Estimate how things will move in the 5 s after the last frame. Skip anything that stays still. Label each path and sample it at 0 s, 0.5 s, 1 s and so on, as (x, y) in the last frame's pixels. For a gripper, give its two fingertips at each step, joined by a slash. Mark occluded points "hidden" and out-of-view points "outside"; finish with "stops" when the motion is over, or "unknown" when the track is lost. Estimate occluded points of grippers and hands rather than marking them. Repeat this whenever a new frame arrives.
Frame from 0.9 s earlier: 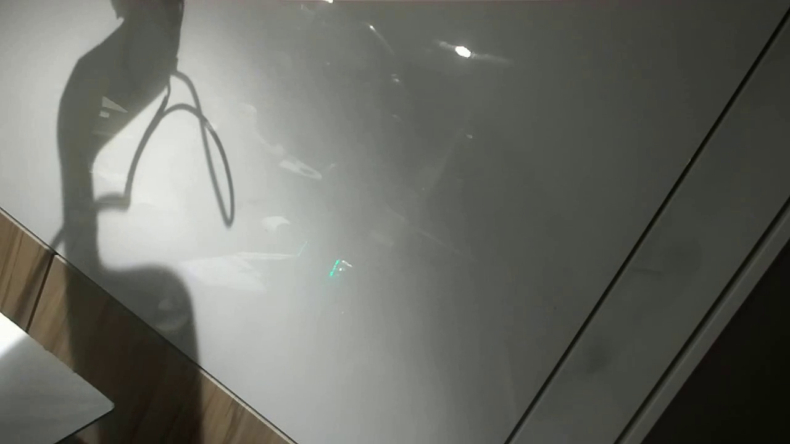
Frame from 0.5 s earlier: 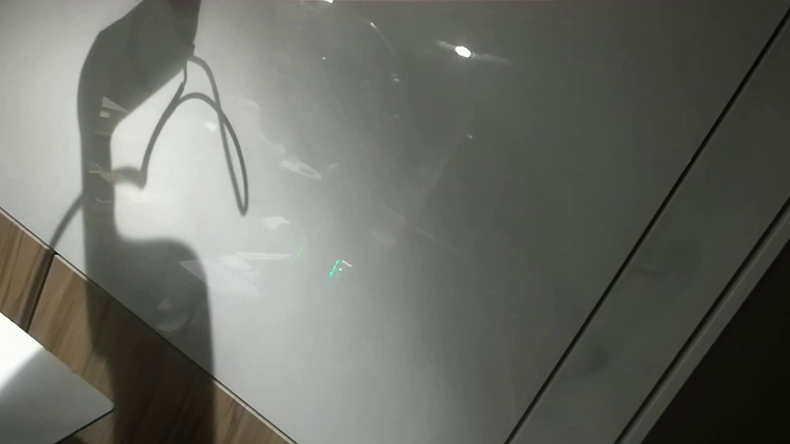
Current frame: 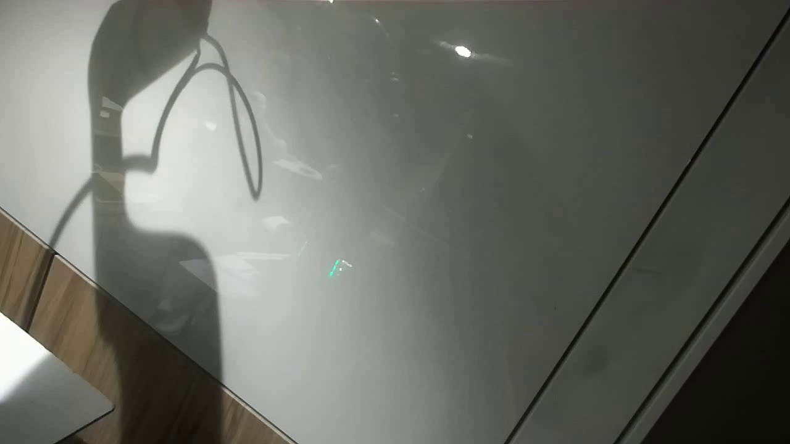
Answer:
dark rectangular block: hidden hidden hidden (169, 2) (152, 26) (108, 94) hidden hidden hidden hidden (17, 323)
gripper: outside outside outside outside (165, 19)/(144, 19) (111, 86)/(86, 88) (67, 193)/(40, 192) outside outside outside outside

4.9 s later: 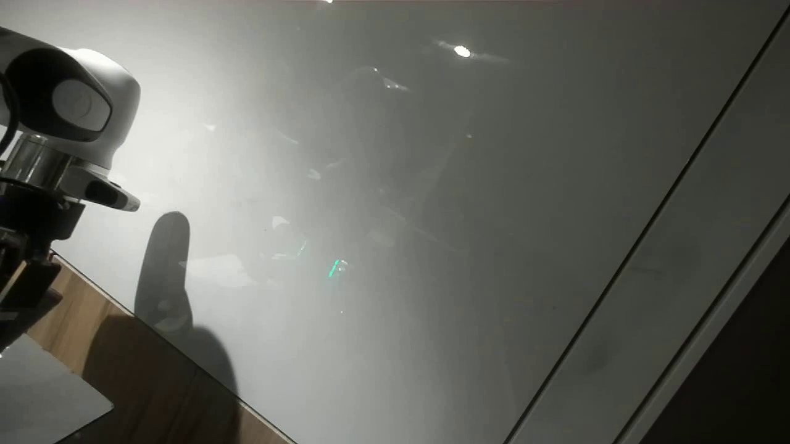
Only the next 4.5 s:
dark rectangular block: (20, 324) (8, 317) (3, 323) (8, 343) (11, 355) stops

